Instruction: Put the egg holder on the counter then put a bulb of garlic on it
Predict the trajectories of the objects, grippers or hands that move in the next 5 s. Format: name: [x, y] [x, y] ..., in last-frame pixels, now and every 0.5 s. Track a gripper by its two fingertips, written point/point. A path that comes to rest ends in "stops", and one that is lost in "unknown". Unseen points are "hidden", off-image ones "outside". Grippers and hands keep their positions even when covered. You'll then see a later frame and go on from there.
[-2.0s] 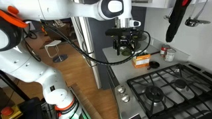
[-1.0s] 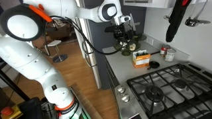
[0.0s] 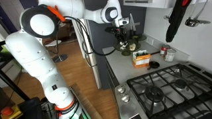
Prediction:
gripper: [126, 45]/[120, 43] [122, 43]/[120, 39] [122, 42]/[120, 39] [121, 43]/[120, 39] [123, 44]/[122, 40] [125, 46]/[125, 42] [125, 46]/[125, 43] stops

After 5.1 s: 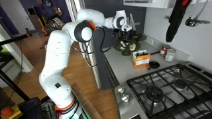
white egg holder: [125, 44] [126, 41] [126, 42] [125, 49] [124, 56] [123, 60] [122, 63] stops
gripper: [126, 46]/[126, 44] [128, 42]/[128, 40] [129, 43]/[128, 40] [127, 51]/[126, 48] [126, 58]/[125, 55] [126, 63]/[124, 60] [124, 66]/[123, 63] [125, 67]/[123, 62] [126, 60]/[122, 55] [126, 48]/[121, 45] [127, 48]/[121, 44]

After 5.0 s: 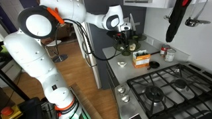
garlic bulb: [132, 48] [132, 48] [132, 48] [132, 48] [132, 48] [132, 48] [132, 48] [133, 46] [128, 47] [122, 51] [120, 56]
gripper: [127, 48]/[121, 44] [129, 47]/[121, 45] [132, 47]/[124, 46] [134, 48]/[126, 47] [137, 47]/[129, 47] [137, 48]/[130, 48] [136, 49]/[131, 48] [136, 46]/[132, 46] [133, 47]/[128, 46] [125, 53]/[119, 52] [123, 58]/[118, 57]

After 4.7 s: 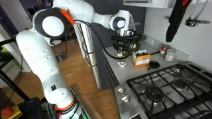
garlic bulb: [120, 54] [121, 57] [122, 60] [122, 61] stops
gripper: [123, 55]/[118, 54] [124, 59]/[119, 58] [125, 61]/[120, 60] [125, 62]/[120, 61] [125, 63]/[120, 62] [125, 63]/[120, 63] [125, 63]/[120, 63] [125, 64]/[120, 63] [126, 64]/[120, 63] [127, 63]/[119, 62] [127, 60]/[119, 58]

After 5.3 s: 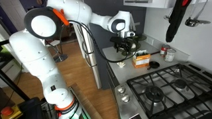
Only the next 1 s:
gripper: [127, 55]/[118, 53] [124, 50]/[118, 46] [121, 50]/[116, 46]

